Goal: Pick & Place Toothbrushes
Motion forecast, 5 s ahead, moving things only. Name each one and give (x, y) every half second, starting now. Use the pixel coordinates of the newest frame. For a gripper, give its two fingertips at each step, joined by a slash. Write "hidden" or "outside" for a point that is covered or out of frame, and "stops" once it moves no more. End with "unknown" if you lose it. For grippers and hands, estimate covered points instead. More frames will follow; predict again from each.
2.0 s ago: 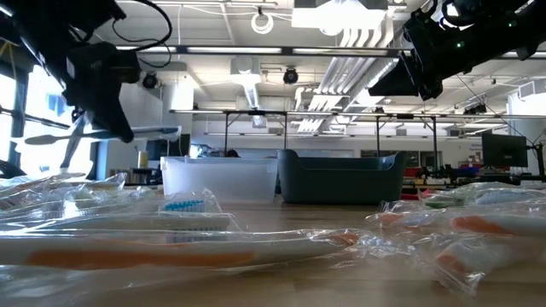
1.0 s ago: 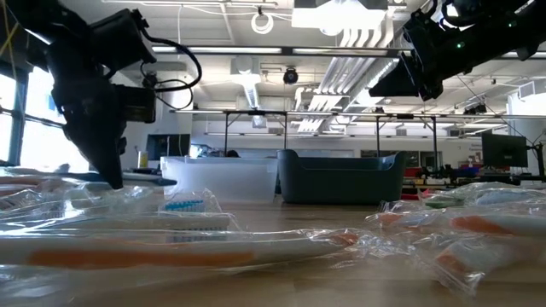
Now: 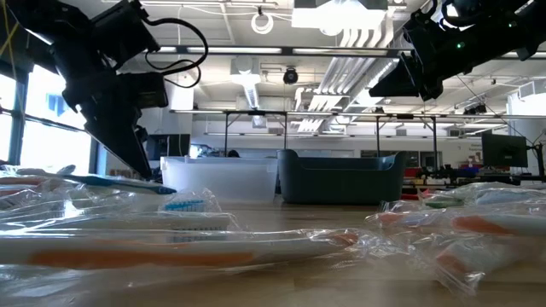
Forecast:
dark blue and white toothbrush: (96, 181) (95, 182) (95, 182) (138, 153) (193, 100) (222, 83) (231, 92) (239, 125) (240, 153) hidden hidden
plastic-wrapped pale toothbrush: (58, 179) (58, 179) (58, 179) (86, 159) (86, 175) (84, 185) stops
robot's left gripper: (148, 179)/(144, 174) (153, 204)/(149, 201) (150, 207)/(147, 205) (189, 173)/(189, 173) (259, 82)/(259, 80) (268, 79)/(268, 79) (263, 88)/(263, 87) (271, 121)/(271, 121) (264, 149)/(264, 149) (261, 164)/(262, 165) (258, 162)/(264, 163)

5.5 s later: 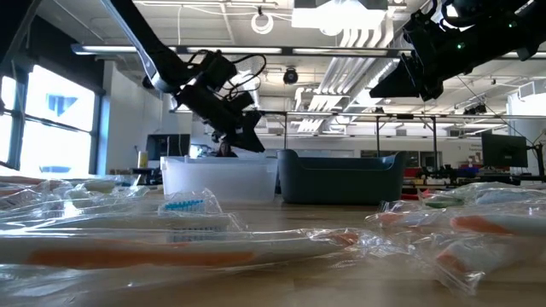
robot's left gripper: (260, 149)/(264, 149) (258, 125)/(258, 125) (237, 99)/(237, 99) (209, 101)/(209, 101) (200, 96)/(200, 96) (204, 92)/(204, 92) (182, 107)/(182, 107) (151, 111)/(151, 111) (138, 90)/(137, 90) (144, 82)/(144, 82) (136, 103)/(136, 103)

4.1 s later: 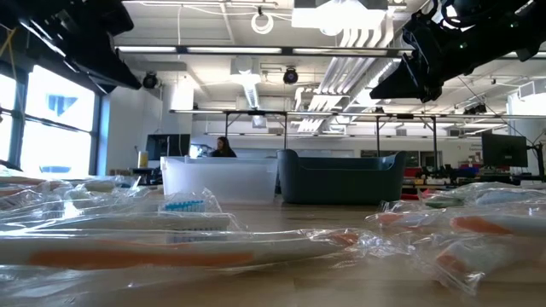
robot's left gripper: (141, 85)/(141, 85) (143, 82)/(143, 82) (131, 113)/(131, 113) (114, 137)/(114, 137) (99, 162)/(97, 160) (102, 165)/(100, 162) (108, 164)/(105, 162) (106, 169)/(97, 167) (93, 193)/(84, 196) (102, 193)/(95, 195) (99, 194)/(97, 195)

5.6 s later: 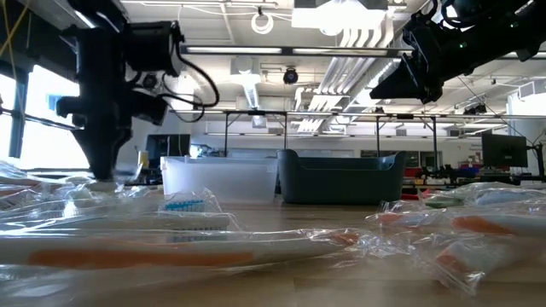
light blue toothbrush: (70, 174) (111, 103) (171, 86) (215, 81) (228, 103) (230, 135) (232, 153) (232, 160) hidden hidden hidden
robot's left gripper: (109, 180)/(107, 180) (165, 110)/(165, 109) (207, 83)/(208, 83) (246, 64)/(248, 64) (257, 89)/(259, 89) (253, 123)/(256, 123) (255, 148)/(258, 149) (254, 150)/(257, 150) (248, 154)/(254, 154) (240, 150)/(244, 151) (238, 140)/(239, 140)

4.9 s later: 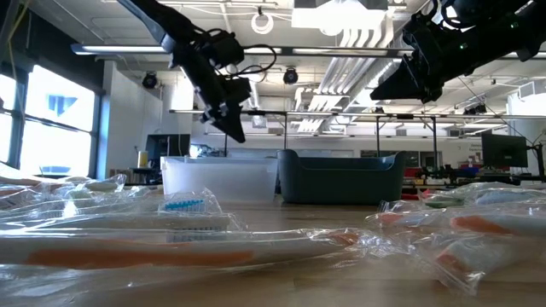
robot's left gripper: (241, 141)/(242, 140) (236, 127)/(236, 127) (207, 111)/(207, 111) (187, 109)/(187, 109) (165, 119)/(165, 119) (150, 137)/(150, 137) (146, 142)/(151, 142) (135, 169)/(145, 170) (128, 182)/(138, 185) (128, 189)/(138, 192) (134, 191)/(135, 191)

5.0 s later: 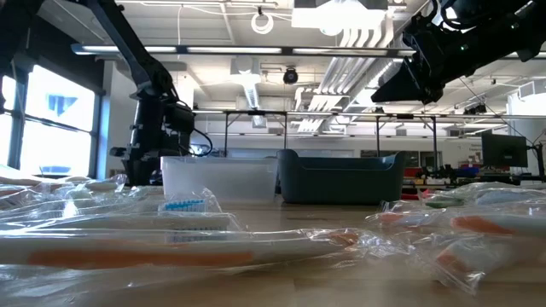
pink and white toothbrush: hidden hidden hidden (177, 114) (214, 82) (247, 52) (260, 38) (265, 30) stops
robot's left gripper: (134, 191)/(135, 191) (127, 186)/(127, 186) (139, 155)/(139, 155) (189, 108)/(189, 107) (224, 77)/(224, 77) (253, 53)/(253, 52) (266, 35)/(266, 34) (271, 26)/(271, 25) stops
robot's right gripper: (371, 99)/(371, 99) (371, 99)/(371, 99) (371, 99)/(371, 99) (369, 95)/(370, 95) (363, 78)/(363, 78) (336, 66)/(336, 66) (321, 60)/(322, 61) (290, 42)/(293, 51) (267, 40)/(272, 50) (261, 32)/(265, 42) (261, 32)/(264, 42)

